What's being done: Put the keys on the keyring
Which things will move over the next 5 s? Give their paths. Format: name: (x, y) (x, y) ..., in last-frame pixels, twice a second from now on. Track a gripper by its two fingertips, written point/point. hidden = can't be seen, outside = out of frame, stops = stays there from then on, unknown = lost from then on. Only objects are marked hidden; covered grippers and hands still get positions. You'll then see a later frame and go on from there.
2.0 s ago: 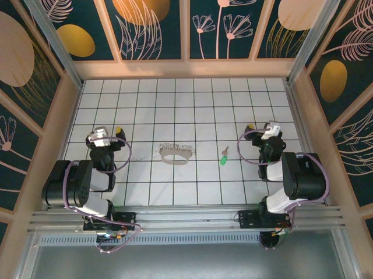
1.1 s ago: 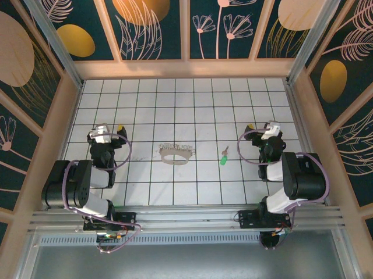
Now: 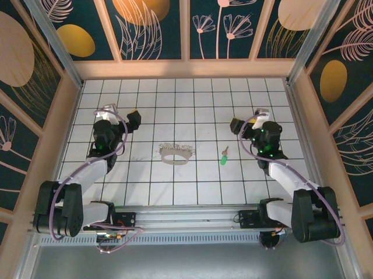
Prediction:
metal plate with keyrings: (175, 154) (175, 154) (175, 154) (175, 154) (176, 154) (177, 152) (178, 149) (178, 146) stops
robot's left gripper: (117, 114)/(135, 111) (122, 119)/(137, 115) (147, 136)/(160, 134) (158, 151)/(172, 150) (162, 151)/(176, 149) (166, 147)/(180, 144) (169, 140)/(184, 139) (168, 134)/(183, 134) (157, 116)/(176, 116) (147, 124)/(166, 122) (146, 130)/(164, 127)
robot's right gripper: (235, 118)/(250, 120) (207, 136)/(221, 134) (193, 144)/(207, 139) (191, 151)/(205, 146) (189, 151)/(202, 145) (189, 144)/(202, 139) (191, 138)/(204, 134) (193, 134)/(207, 130) (199, 125)/(218, 122) (208, 119)/(228, 120) (206, 134)/(221, 134)

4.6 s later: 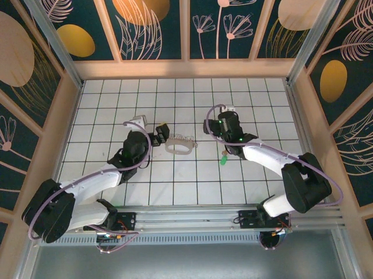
robot's left gripper: (145, 126)/(164, 124) (148, 132)/(166, 129) (160, 140)/(176, 137) stops
robot's right gripper: (209, 122)/(228, 122) (204, 138)/(220, 138) (195, 150)/(207, 149) (188, 150)/(199, 149) (182, 141)/(193, 140) (184, 146)/(195, 145) (184, 148)/(195, 146) (186, 138)/(198, 137) (189, 139)/(201, 139) (189, 141)/(198, 141) (185, 145)/(194, 144)

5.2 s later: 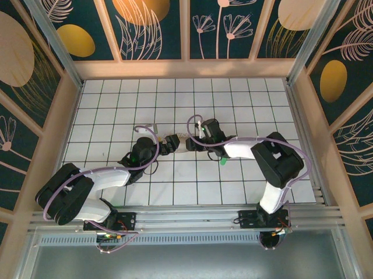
metal plate with keyrings: (180, 143) (180, 143) (180, 143) (181, 143) (183, 142) (192, 134) (197, 129) (196, 127) stops
robot's left gripper: (161, 138)/(177, 136) (161, 138)/(177, 136) (161, 138)/(177, 136) (161, 138)/(177, 136) (161, 138)/(177, 136) (155, 131)/(171, 128) (157, 115)/(172, 114) (174, 102)/(183, 104) (189, 107)/(192, 109) (193, 105)/(196, 107) (195, 107)/(197, 109)
robot's right gripper: (188, 144)/(197, 142) (190, 144)/(198, 142) (190, 142)/(197, 140) (192, 141)/(196, 140) (194, 140)/(194, 140) (193, 123)/(193, 123) (193, 117)/(193, 117) (196, 112)/(197, 112) stops

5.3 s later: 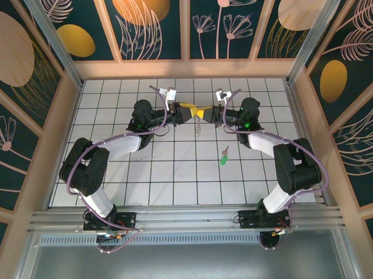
robot's left gripper: (195, 107)/(197, 109) (195, 112)/(197, 114) (196, 114)/(196, 115) (195, 114)/(196, 115) (195, 114)/(195, 114) (195, 115)/(195, 115) (195, 116)/(195, 116) (192, 113)/(195, 115) (194, 113)/(196, 114) (196, 113)/(197, 115) (197, 113)/(197, 114)

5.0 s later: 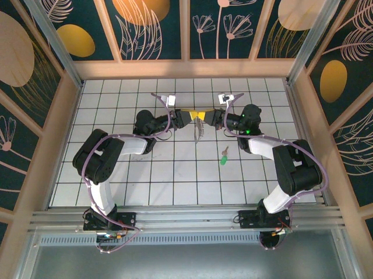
metal plate with keyrings: (199, 129) (198, 129) (198, 130) (199, 128) (198, 123) (190, 121) (196, 122) (200, 124) (206, 125) (205, 125) (202, 126)
robot's left gripper: (197, 113)/(197, 114) (197, 114)/(198, 115) (197, 115)/(197, 115) (196, 116)/(196, 116) (193, 106)/(194, 106) (189, 106)/(189, 106) (198, 106)/(198, 106) (203, 109)/(203, 109) stops
robot's right gripper: (199, 113)/(199, 113) (199, 114)/(199, 114) (199, 114)/(200, 112) (211, 100)/(221, 101) (229, 98)/(242, 104) (225, 112)/(234, 116) (224, 110)/(228, 110) (219, 105)/(222, 103) (208, 108)/(210, 105) (208, 109)/(209, 108) (207, 109)/(207, 109)

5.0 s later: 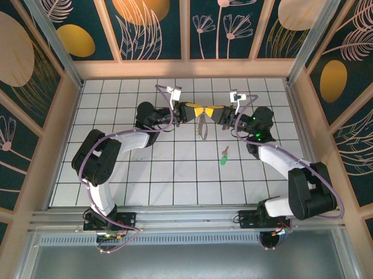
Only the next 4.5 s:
metal plate with keyrings: (202, 126) (200, 125) (203, 122) (204, 119) (199, 115) (198, 116) (199, 117) (198, 118) (199, 118) (202, 121)
robot's left gripper: (203, 109)/(203, 109) (202, 109)/(202, 109) (202, 108)/(202, 109) (195, 100)/(196, 102) (193, 98)/(193, 99) (195, 100)/(195, 100) (197, 100)/(197, 101) (198, 101)/(198, 101) (199, 102)/(199, 102) (206, 106)/(206, 106)
robot's right gripper: (207, 109)/(207, 109) (206, 109)/(206, 109) (204, 110)/(205, 110) (207, 103)/(207, 103) (204, 100)/(204, 100) (202, 101)/(202, 101) (201, 102)/(201, 102) (201, 101)/(201, 101) (204, 101)/(205, 100) (213, 104)/(215, 103)

